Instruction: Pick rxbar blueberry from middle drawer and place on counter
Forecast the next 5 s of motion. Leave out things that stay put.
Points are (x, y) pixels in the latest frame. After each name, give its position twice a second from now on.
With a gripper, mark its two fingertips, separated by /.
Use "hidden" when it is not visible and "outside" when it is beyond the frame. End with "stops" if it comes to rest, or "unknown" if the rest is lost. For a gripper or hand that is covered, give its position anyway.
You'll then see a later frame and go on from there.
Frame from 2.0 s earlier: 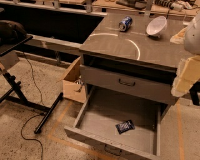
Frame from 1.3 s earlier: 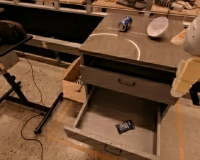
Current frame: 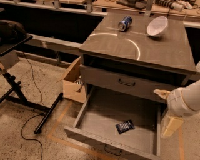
robot gripper with yellow fingers: (154, 91)/(163, 137) (153, 91)/(163, 136) (150, 91)/(159, 134) (144, 92)/(153, 132) (139, 97)/(148, 132) (137, 101)/(146, 135) (134, 104)/(143, 136) (130, 106)/(140, 136) (127, 108)/(137, 136) (123, 109)/(135, 136) (122, 112)/(132, 136)

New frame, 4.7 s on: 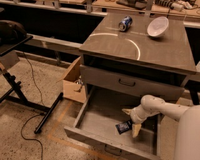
dark blue snack bar: (125, 127) (125, 127) (125, 127) (125, 127) (124, 127) (125, 126) (127, 123) (134, 119) (140, 117) (143, 114) (148, 105)
robot gripper with yellow fingers: (122, 110)/(134, 137) (121, 113)/(132, 136) (121, 118)/(128, 133) (122, 122)/(126, 130) (122, 122)/(126, 131) (122, 121)/(126, 130) (125, 118)/(128, 128) (131, 114)/(135, 124) (137, 112)/(141, 122) (140, 108)/(143, 119) (145, 99)/(147, 111)

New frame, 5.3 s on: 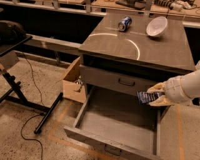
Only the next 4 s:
dark blue snack bar: (150, 98) (151, 79) (148, 61) (143, 47) (137, 38) (136, 38) (131, 46) stops
robot gripper with yellow fingers: (147, 91)/(149, 104) (148, 72)/(149, 86) (145, 52)/(147, 67) (140, 39)/(143, 53) (134, 32)/(138, 44) (133, 31)/(136, 43) (131, 29)/(135, 46) (133, 18)/(142, 52) (140, 12)/(149, 51)

